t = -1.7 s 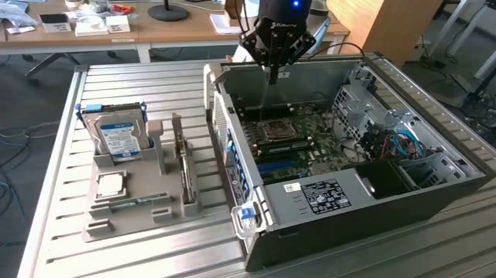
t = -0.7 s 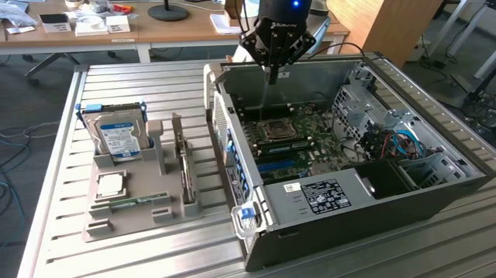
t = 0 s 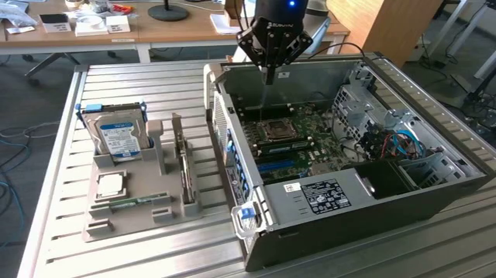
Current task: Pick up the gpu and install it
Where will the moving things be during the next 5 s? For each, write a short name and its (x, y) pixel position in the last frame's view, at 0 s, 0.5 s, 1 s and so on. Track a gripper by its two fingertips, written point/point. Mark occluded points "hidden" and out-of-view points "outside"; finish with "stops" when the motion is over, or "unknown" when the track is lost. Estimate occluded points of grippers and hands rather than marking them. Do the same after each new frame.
black two-finger gripper: (267, 83)/(271, 83) (262, 84)/(266, 84) (257, 84)/(261, 84) (253, 85)/(257, 85) (247, 85)/(251, 85) (242, 86)/(246, 86) (236, 86)/(241, 86) (230, 87)/(235, 87) (224, 87)/(228, 87) (217, 88)/(222, 88) (213, 88)/(217, 88)

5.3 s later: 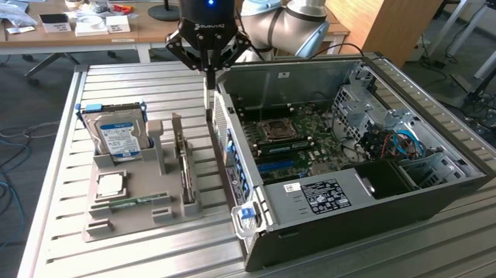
black two-finger gripper: (208, 89)/(213, 89) (202, 89)/(207, 89) (195, 90)/(200, 90) (187, 90)/(192, 90) (180, 91)/(186, 91) (177, 92)/(182, 92) (174, 92)/(179, 92) (174, 94)/(179, 94) (174, 96)/(179, 96) (174, 99)/(180, 99) (175, 106)/(181, 106)

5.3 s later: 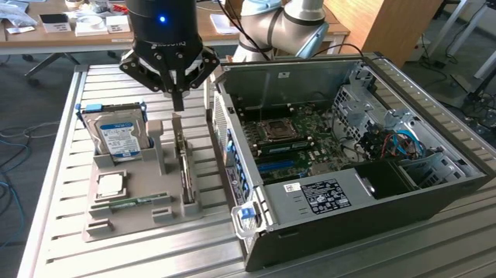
black two-finger gripper: (176, 110)/(181, 110) (176, 115)/(182, 115) (177, 118)/(182, 118) (176, 121)/(182, 121) (176, 124)/(181, 124) (175, 127)/(181, 127) (175, 129)/(181, 129) (176, 134)/(181, 134) stops

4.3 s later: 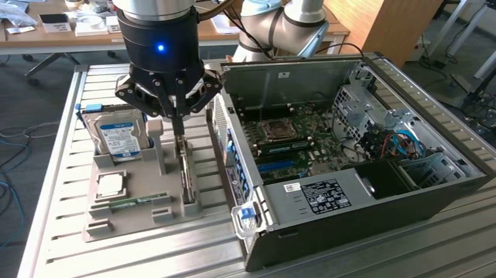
black two-finger gripper: (176, 134)/(181, 134) (175, 134)/(182, 134) (172, 135)/(186, 134) (165, 135)/(192, 132) (163, 135)/(194, 132) (162, 135)/(195, 131) (162, 137)/(195, 133) (163, 140)/(195, 136) (163, 143)/(196, 140) stops

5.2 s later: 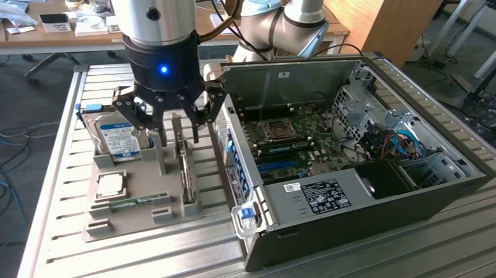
black two-finger gripper: (164, 146)/(196, 142) (165, 148)/(196, 145) (165, 151)/(196, 147) (166, 155)/(196, 151) (167, 159)/(197, 155) (167, 160)/(197, 157) (167, 162)/(197, 158) (168, 164)/(197, 160) (168, 166)/(197, 162) (168, 168)/(197, 164) (168, 170)/(197, 166)

